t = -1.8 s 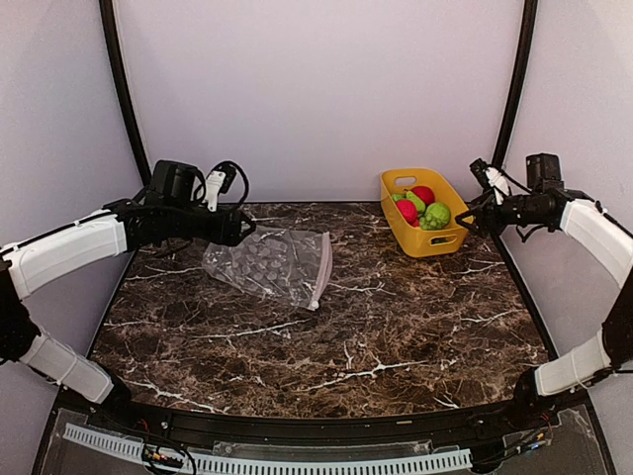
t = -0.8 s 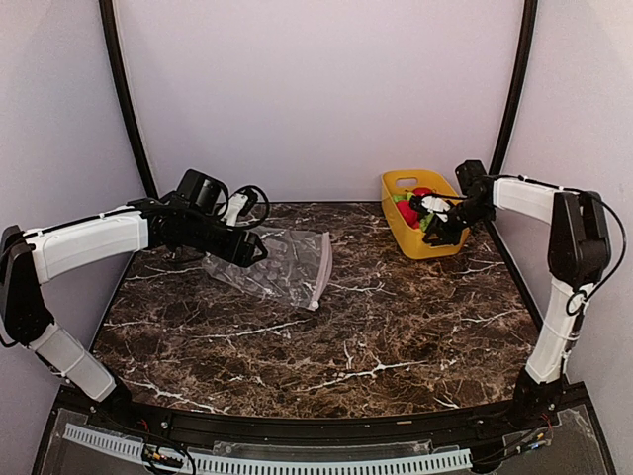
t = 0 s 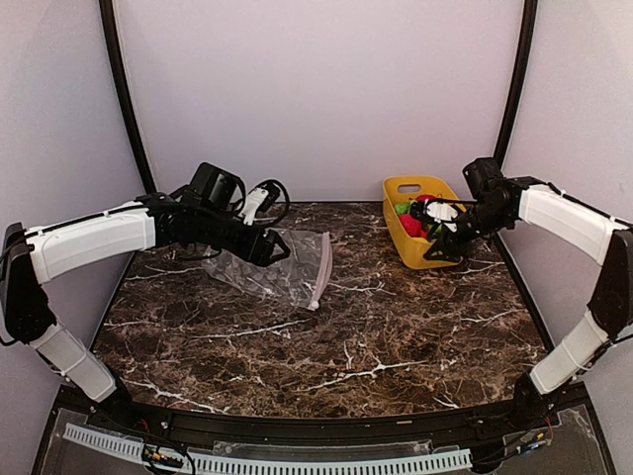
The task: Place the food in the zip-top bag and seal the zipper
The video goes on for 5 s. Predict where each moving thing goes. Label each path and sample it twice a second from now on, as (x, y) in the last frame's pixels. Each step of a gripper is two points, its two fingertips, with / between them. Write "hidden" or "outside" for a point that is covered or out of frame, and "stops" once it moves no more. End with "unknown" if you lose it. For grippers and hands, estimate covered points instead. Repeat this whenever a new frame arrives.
yellow plastic basket: (426, 223) (427, 223) (418, 257) (412, 273) stops
pinkish-red apple: (409, 226) (410, 226) (395, 263) (386, 281) stops
green pear: (416, 213) (416, 212) (408, 243) (400, 258) stops
round green guava: (440, 228) (440, 228) (434, 260) (427, 275) stops
yellow lemon: (419, 239) (419, 240) (403, 286) (394, 306) stops
red tomato: (426, 206) (428, 206) (424, 236) (417, 250) stops
small green cucumber: (403, 209) (403, 209) (392, 239) (383, 253) stops
bunch of green grapes: (435, 241) hidden hidden (419, 303) stops
robot's left gripper: (265, 244)/(288, 253) (273, 250)/(296, 259) (290, 259)/(310, 267) (313, 253)/(335, 265) (309, 257)/(325, 270) (308, 250)/(308, 250) (303, 225)/(329, 241) (303, 244)/(321, 260) (303, 256)/(310, 263) (290, 244)/(290, 244) (292, 234)/(292, 234)
robot's right gripper: (426, 258)/(429, 239) (429, 256)/(430, 248) (414, 297)/(414, 297) (408, 327)/(406, 311) (422, 298)/(426, 277) (418, 290)/(423, 272) (407, 265)/(414, 250) (411, 259)/(419, 246) (411, 259)/(419, 246) (405, 259)/(412, 245) (347, 229)/(355, 221)

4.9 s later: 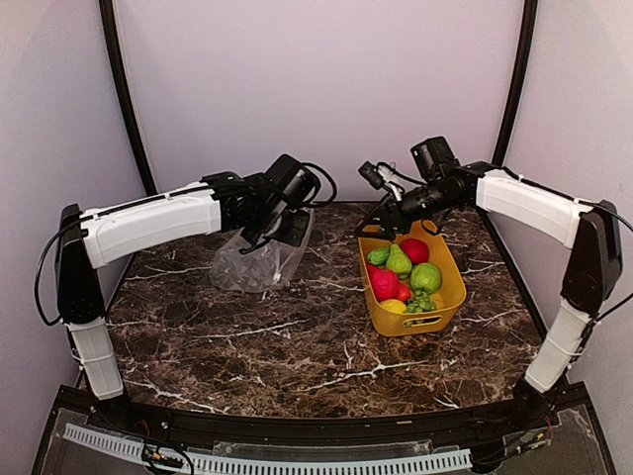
clear zip-top bag: (264, 254) (270, 260) (272, 260) (276, 258) (281, 257) (277, 259) (273, 262) (273, 264) (274, 265) (281, 263) (281, 263)
pinkish-red apple: (384, 284) (384, 284) (384, 284) (384, 284) (384, 284) (384, 284) (384, 284) (385, 281) (382, 273) (346, 239) (332, 244)
robot's left gripper: (289, 225)/(289, 225) (303, 240)/(303, 240) (302, 241)/(302, 241) (305, 235)/(305, 235) (290, 228)/(290, 228) (291, 237)/(291, 237) (290, 241)/(291, 241) (290, 244)/(290, 244) (293, 247)/(293, 247) (309, 242)/(309, 242) (309, 225)/(309, 225)
robot's right gripper: (357, 233)/(365, 222) (338, 218)/(345, 217) (331, 221)/(341, 221) (317, 228)/(329, 230) (334, 239)/(344, 240) (370, 216)/(378, 204) (375, 279)/(387, 263) (379, 286)/(389, 272) (387, 268)/(394, 257) (353, 234)/(354, 223) (334, 242)/(341, 235)

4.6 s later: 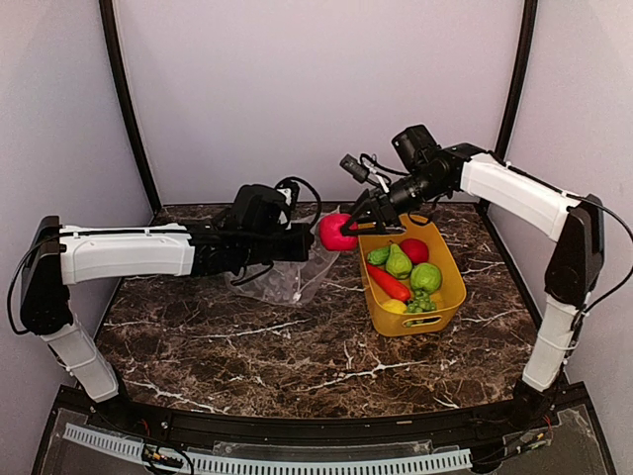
pinkish-red apple: (337, 232) (322, 249) (284, 267) (260, 280) (260, 280) (260, 280) (261, 280) (261, 280) (259, 280) (251, 285) (242, 282)
green pear: (398, 262) (398, 262) (398, 262) (398, 262) (399, 264) (402, 260) (378, 239) (346, 220) (328, 234) (314, 250) (270, 284)
robot's left gripper: (312, 239)/(312, 239) (309, 223)/(309, 223) (304, 230)/(304, 230) (300, 238)/(300, 238) (300, 240)/(300, 240) (301, 241)/(301, 241) (302, 243)/(302, 243) (306, 243)/(306, 243) (308, 241)/(308, 241) (307, 231)/(307, 231) (302, 236)/(302, 236)
robot's right gripper: (343, 232)/(344, 223) (331, 242)/(339, 234) (365, 212)/(375, 203) (395, 259)/(409, 251) (391, 267)/(407, 260) (390, 270)/(404, 262) (393, 232)/(404, 221) (346, 228)/(350, 217) (325, 239)/(330, 232) (315, 257)/(326, 244) (326, 249)/(338, 229)

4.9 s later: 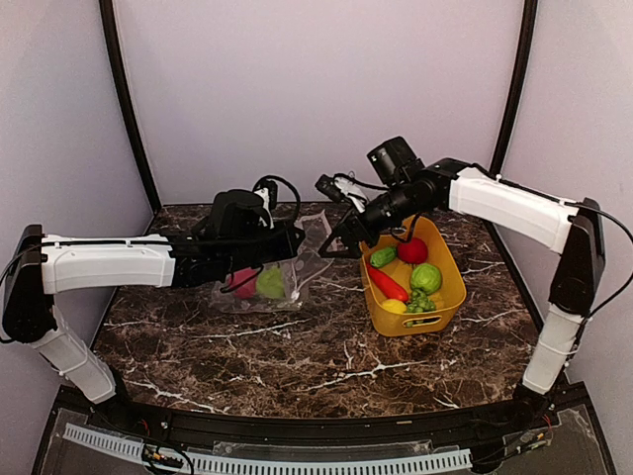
clear zip-top bag: (273, 268) (270, 275) (269, 279) (270, 281) (271, 281) (272, 280) (274, 278) stops
round green guava: (425, 278) (425, 278) (427, 280) (431, 284) (434, 273) (427, 252) (410, 259) (409, 270) (409, 270) (406, 268) (405, 240)
robot's left gripper: (303, 234)/(303, 234) (290, 251)/(290, 251) (295, 254)/(295, 254) (299, 259)/(299, 259) (300, 259)/(300, 259) (309, 255)/(310, 255) (310, 255)/(311, 255) (309, 248)/(309, 248) stops
robot's right gripper: (322, 253)/(335, 234) (383, 249)/(395, 231) (405, 281)/(418, 261) (416, 289)/(429, 268) (421, 282)/(432, 267) (410, 241)/(420, 227) (382, 212)/(387, 203) (386, 223)/(396, 214) (405, 272)/(421, 257) (402, 279)/(419, 263) (407, 258)/(422, 244)

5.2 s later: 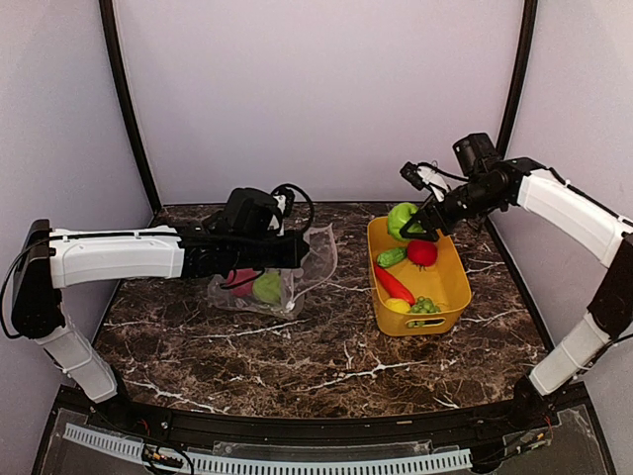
round green guava: (405, 222) (347, 225) (330, 245) (324, 257) (298, 277) (287, 286) stops
bunch of green grapes: (423, 309) (423, 309) (423, 309) (423, 309) (423, 309) (423, 309) (426, 309) (431, 309) (436, 306) stops
robot's right gripper: (402, 234)/(414, 219) (352, 234)/(355, 225) (332, 251)/(338, 248) (329, 248)/(338, 244) (359, 230)/(367, 220) (408, 282)/(417, 269) (424, 303)/(429, 285) (422, 314)/(424, 304) (423, 287)/(423, 287) (411, 285)/(415, 268) (392, 301)/(397, 287)

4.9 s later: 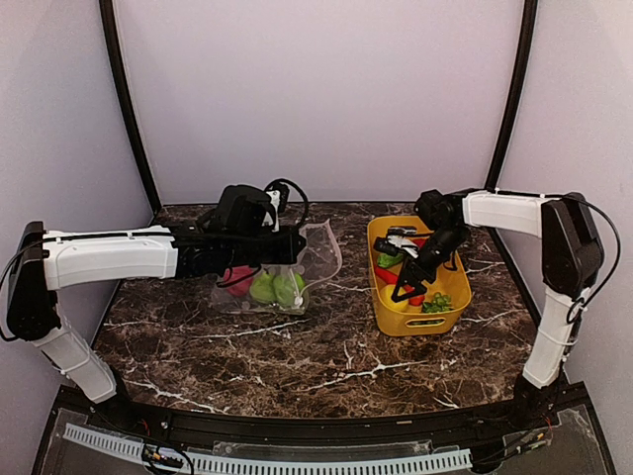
clear zip-top bag: (277, 271) (277, 271) (278, 269) (278, 269) (280, 267) (283, 266) (283, 264) (301, 251) (293, 250) (293, 255) (295, 259)
pinkish-red apple: (238, 280) (238, 280) (238, 279) (237, 279) (242, 280) (244, 279) (242, 277) (289, 270) stops
green pear: (263, 287) (263, 287) (263, 287) (263, 287) (266, 287) (268, 287) (266, 287) (306, 277) (301, 278) stops
round green guava: (288, 288) (288, 288) (288, 287) (288, 287) (286, 285) (288, 286) (287, 288) (309, 282) (290, 283) (285, 289) (288, 292)
yellow lemon: (394, 297) (394, 298) (395, 269) (355, 236) (328, 246) (309, 267) (275, 264) (315, 261) (310, 262) (301, 261) (300, 260)
robot's left gripper: (303, 242)/(303, 242) (303, 242)/(304, 242) (305, 240)/(305, 240) (307, 238)/(307, 238) (307, 235)/(307, 235) (306, 227)/(306, 227) (305, 227)/(305, 227) (278, 207)/(278, 207) (272, 203)/(272, 203) (287, 229)/(287, 229) (285, 231)/(285, 231)
robot's right gripper: (394, 299)/(399, 285) (389, 301)/(396, 288) (395, 275)/(402, 263) (360, 228)/(361, 217) (330, 241)/(332, 234) (322, 240)/(329, 227) (335, 254)/(338, 251) (329, 216)/(329, 216) (354, 213)/(362, 200) (401, 260)/(407, 252) (399, 284)/(407, 274)

